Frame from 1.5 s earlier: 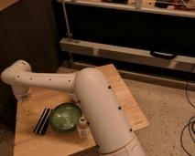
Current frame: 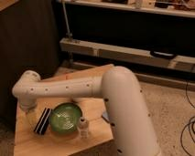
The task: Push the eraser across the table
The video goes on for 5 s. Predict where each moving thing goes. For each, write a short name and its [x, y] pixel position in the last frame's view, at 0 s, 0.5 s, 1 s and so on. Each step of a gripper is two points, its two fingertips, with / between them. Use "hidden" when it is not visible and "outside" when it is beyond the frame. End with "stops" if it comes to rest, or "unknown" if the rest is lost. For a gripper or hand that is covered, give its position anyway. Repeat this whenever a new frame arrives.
black and white striped eraser: [43, 121] [43, 121] [43, 121] [43, 121] [43, 121] [43, 121] [43, 121] [44, 119] [45, 118] stops
robot's right gripper: [22, 107]/[30, 122] [23, 119]/[26, 123] [20, 124]/[20, 125] [28, 137]/[29, 138] [33, 146]/[34, 147] [34, 141]/[34, 142] [35, 137]/[36, 138] [36, 135]/[36, 136] [35, 133]/[35, 135] [32, 129]/[32, 130] [31, 125]/[32, 126]

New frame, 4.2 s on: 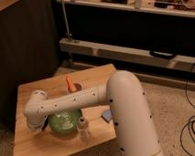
black and white striped eraser: [45, 117] [45, 117] [45, 117] [45, 117] [45, 117] [46, 117] [47, 118] [53, 119] [55, 119] stops
green bowl: [66, 118] [66, 118] [66, 118] [66, 118] [66, 118] [66, 118] [66, 118] [72, 117] [74, 117] stops
small clear bottle: [83, 127] [83, 127] [83, 127] [83, 127] [83, 127] [83, 127] [83, 127] [87, 128] stops
robot's right gripper: [33, 132]/[33, 133] [31, 128]/[32, 129] [33, 121]/[33, 122] [37, 115]/[37, 116] [36, 115]/[36, 116] [36, 118]/[36, 119] [38, 118]/[38, 120] [44, 119]/[44, 120] [46, 117]/[46, 118] [45, 118]/[45, 119] [44, 117]/[44, 118]

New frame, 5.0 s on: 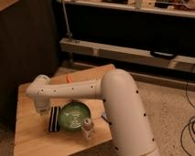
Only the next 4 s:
black and white striped eraser: [55, 119] [55, 119] [56, 119] [60, 120] [65, 120] [69, 119] [73, 119] [78, 120] [81, 120]
green bowl: [74, 117] [74, 117] [75, 116] [79, 116] [84, 115] [88, 114] [91, 113] [96, 113] [99, 113]
small clear bottle: [88, 129] [88, 129] [88, 129] [90, 130] [92, 131] stops
blue sponge: [111, 114] [111, 114] [111, 114] [111, 114] [111, 114] [112, 114] [115, 113] [120, 112] [123, 111]
robot's right gripper: [44, 117]/[44, 118] [44, 118]/[44, 120] [47, 119]/[47, 120] [52, 121]/[52, 122] [56, 120]/[56, 121] [60, 119]/[60, 120] [64, 119]/[64, 120] [69, 119]/[69, 121] [73, 119]/[73, 120]

